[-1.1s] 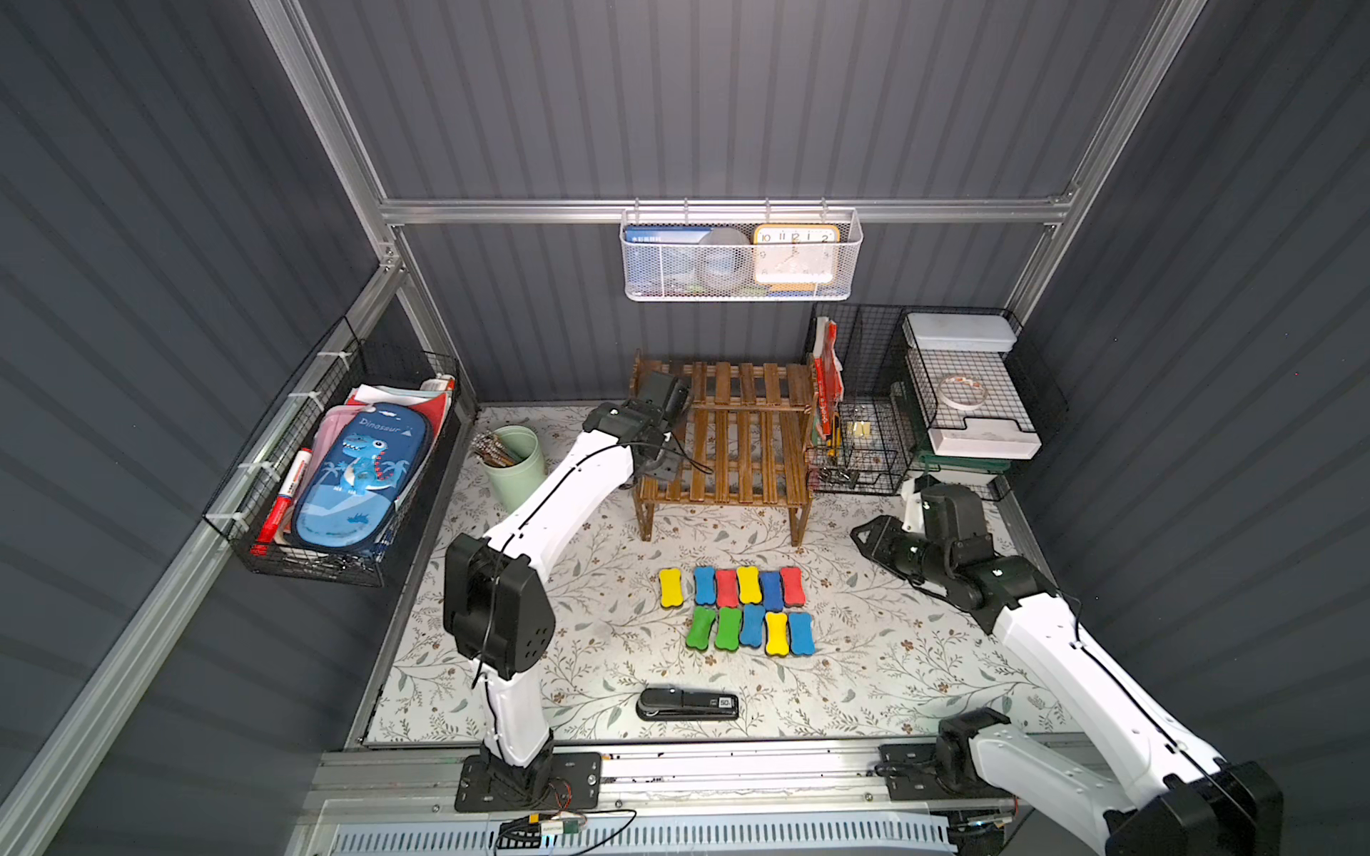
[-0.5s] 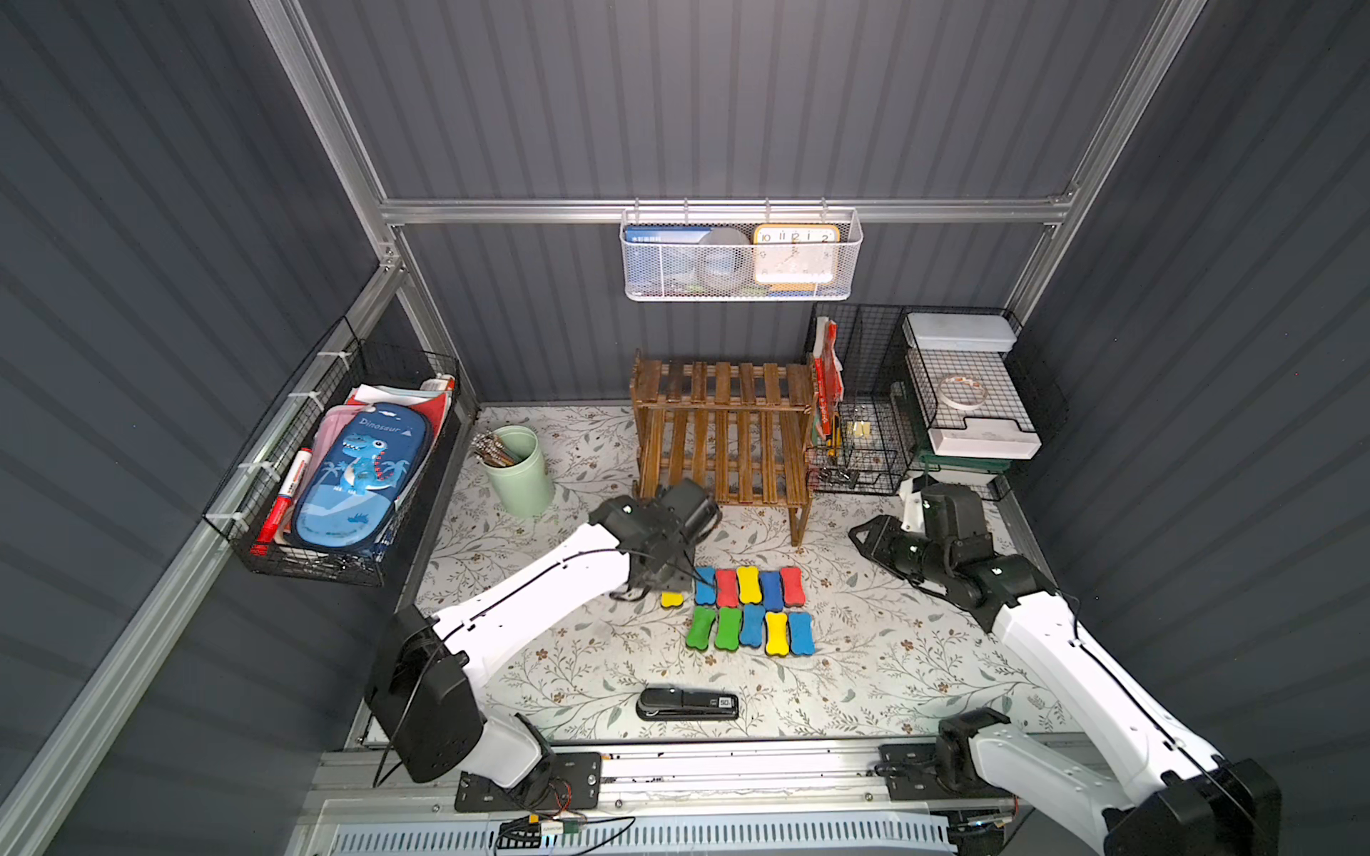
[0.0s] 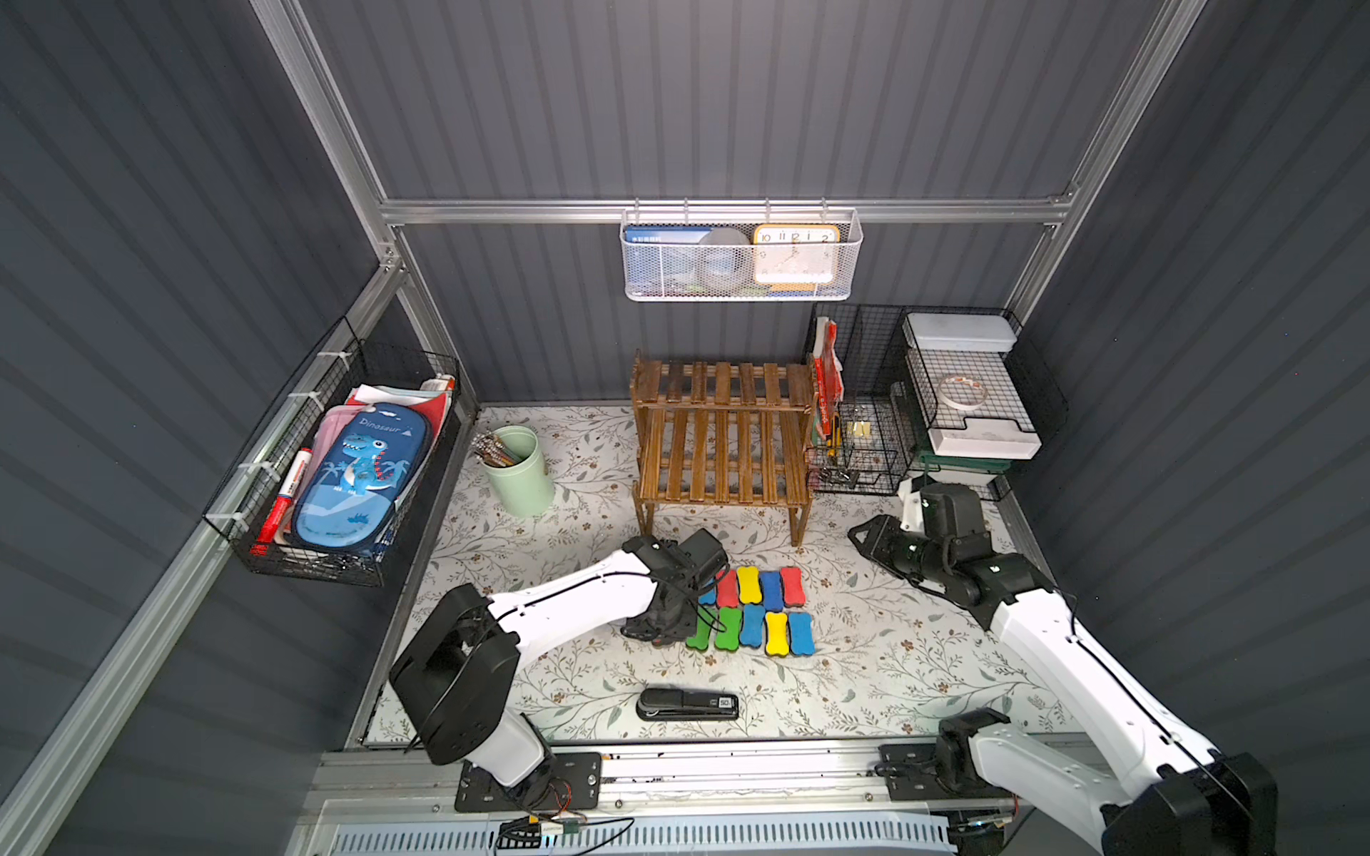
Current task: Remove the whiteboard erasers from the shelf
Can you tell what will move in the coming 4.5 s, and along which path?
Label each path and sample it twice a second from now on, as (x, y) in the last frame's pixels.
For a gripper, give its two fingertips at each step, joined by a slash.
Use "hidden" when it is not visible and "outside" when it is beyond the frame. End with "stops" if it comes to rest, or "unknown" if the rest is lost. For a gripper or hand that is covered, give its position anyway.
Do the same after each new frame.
robot's left gripper: (658, 629)/(674, 630) (668, 628)/(683, 630) (645, 609)/(696, 615) (556, 511)/(617, 509) (556, 520)/(608, 524) (542, 526)/(591, 526) stops
robot's right gripper: (850, 533)/(864, 541) (851, 532)/(865, 541) (854, 530)/(868, 539) (853, 529)/(869, 539) (856, 523)/(874, 534) (865, 511)/(898, 529) (913, 494)/(970, 518) (889, 522)/(944, 529) (891, 516)/(942, 524) (892, 509)/(944, 519)

